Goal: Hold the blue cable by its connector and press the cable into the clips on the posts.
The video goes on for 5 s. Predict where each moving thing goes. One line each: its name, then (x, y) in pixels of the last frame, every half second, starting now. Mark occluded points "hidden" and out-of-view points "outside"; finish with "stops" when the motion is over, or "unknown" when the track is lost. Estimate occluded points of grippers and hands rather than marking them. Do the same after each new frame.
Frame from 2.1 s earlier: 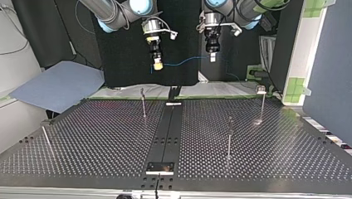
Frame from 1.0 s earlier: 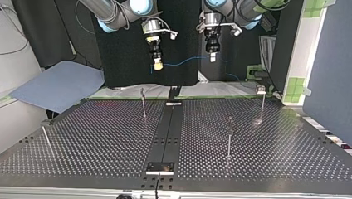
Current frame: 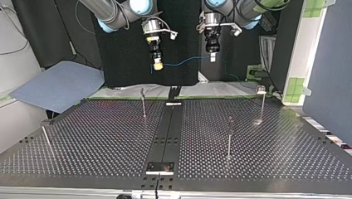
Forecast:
robot's left gripper: (213, 61) (213, 61) (213, 61) (213, 61) (213, 61) (213, 61) (213, 61) (213, 61) (213, 61) (221, 58) (221, 58)

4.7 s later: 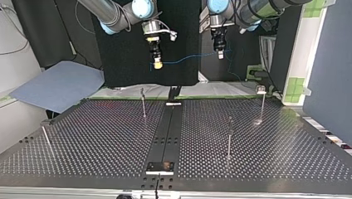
blue cable: (204, 60) (204, 63) (206, 68) (210, 74) (212, 79) (214, 85) (216, 92) (218, 96) (219, 96) (220, 97) (224, 102)
robot's left gripper: (221, 57) (224, 59) (227, 64) (229, 76) (231, 78) (234, 89) (235, 99) (244, 107) (241, 103) (243, 106) (243, 110)
robot's right gripper: (158, 64) (156, 69) (156, 78) (161, 80) (165, 91) (167, 94) (167, 99) (166, 103) (165, 104) (170, 108) (176, 117)

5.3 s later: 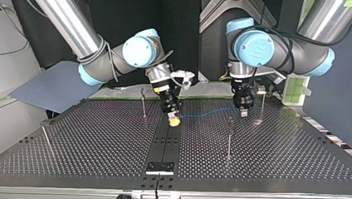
blue cable: (225, 105) (225, 108) (227, 111) (229, 113) (230, 115) (229, 117) (228, 121) (228, 121) (227, 121) (227, 120) (226, 116)
robot's left gripper: (245, 115) (245, 119) (248, 125) (251, 129) (253, 137) (251, 144) (255, 150) (254, 151) (255, 145) (253, 129) (250, 115)
robot's right gripper: (176, 118) (174, 120) (176, 123) (175, 124) (174, 127) (166, 133) (160, 137) (158, 137) stops

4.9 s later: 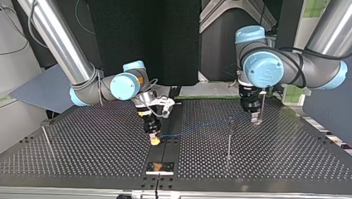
blue cable: (226, 115) (224, 116) (223, 117) (222, 117) (222, 117) (221, 117) (221, 117) (221, 119) stops
robot's left gripper: (252, 116) (241, 115) (235, 116) (233, 115) (231, 115) (219, 116) (213, 122) (211, 129) (214, 140) (210, 141) (209, 140)

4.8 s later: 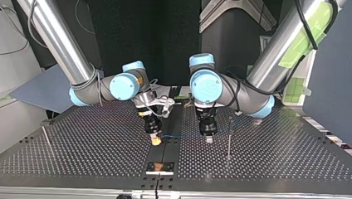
blue cable: (221, 121) (221, 120) (219, 116) (217, 112) (214, 109) (211, 106) (210, 104) (208, 102) (204, 101) (199, 100) (198, 100)
robot's left gripper: (210, 141) (207, 139) (201, 128) (195, 112) (190, 103) (187, 96) (182, 90) (177, 87) (172, 87) (166, 86) (163, 84)
robot's right gripper: (158, 137) (158, 137) (158, 123) (156, 110) (151, 100) (147, 89) (140, 82) (134, 77) (127, 78) (123, 81) (130, 81)

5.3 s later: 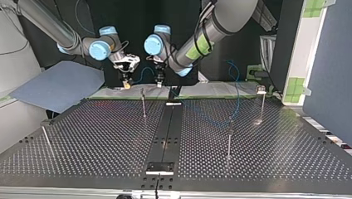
blue cable: (199, 101) (196, 103) (195, 104) (197, 103) (195, 105) (194, 107) (193, 109) (193, 110) stops
robot's left gripper: (159, 87) (154, 91) (153, 90) (154, 87) (149, 92) (152, 97) (154, 101) (154, 102) (154, 111) (155, 113) (158, 114)
robot's right gripper: (129, 83) (122, 85) (115, 88) (116, 89) (116, 91) (114, 95) (110, 96) (109, 97) (104, 100) (102, 103) (103, 104)

